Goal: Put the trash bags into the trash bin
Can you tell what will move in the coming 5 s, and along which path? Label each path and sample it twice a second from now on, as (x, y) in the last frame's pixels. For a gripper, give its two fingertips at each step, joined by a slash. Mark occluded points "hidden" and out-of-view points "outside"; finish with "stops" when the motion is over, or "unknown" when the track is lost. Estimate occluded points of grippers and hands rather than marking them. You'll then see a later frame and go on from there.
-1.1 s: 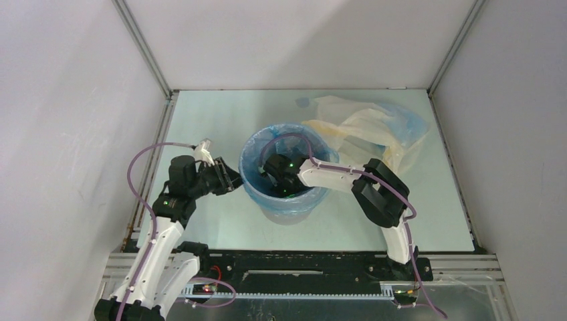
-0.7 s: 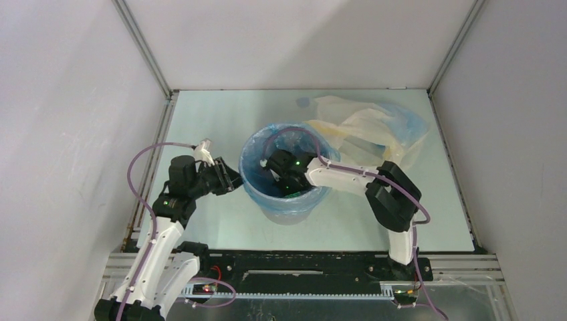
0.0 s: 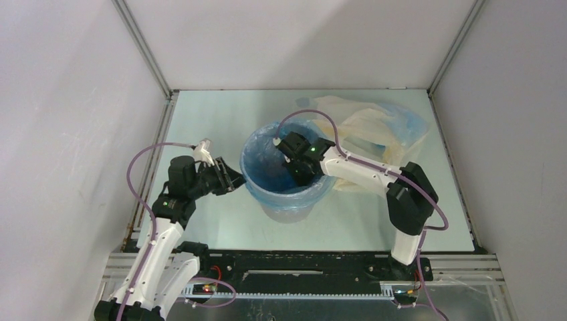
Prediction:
bin lined with blue bag: (288, 169) (290, 168) (289, 168) (290, 168) (289, 168) (287, 161) (284, 154) (283, 133) (287, 119) stops
robot's left gripper: (241, 179)/(247, 178) (241, 180)/(248, 178) (237, 182)/(246, 179) (214, 163)/(234, 159) (228, 149)/(246, 147) (240, 145)/(252, 145) (244, 133)/(244, 133) (240, 109)/(240, 109) (236, 101)/(255, 97) (201, 131)/(227, 124) (197, 159)/(222, 153)
robot's right gripper: (302, 184)/(302, 184) (288, 199)/(288, 199) (292, 183)/(292, 183) (302, 160)/(327, 146) (341, 160)/(371, 153) (344, 158)/(374, 152) (345, 155)/(375, 150) (349, 155)/(379, 152) (368, 167)/(394, 170) (374, 164)/(402, 165) (378, 171)/(404, 172)

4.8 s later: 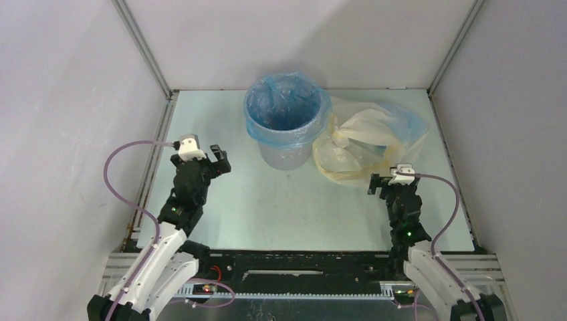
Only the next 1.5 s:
robot's left gripper: (198, 157)/(223, 151) (188, 160)/(213, 155) (188, 160)/(213, 156) (182, 158)/(206, 153)
robot's right gripper: (374, 173)/(401, 173) (376, 164)/(400, 164) (376, 152)/(402, 153) (376, 153)/(401, 154)

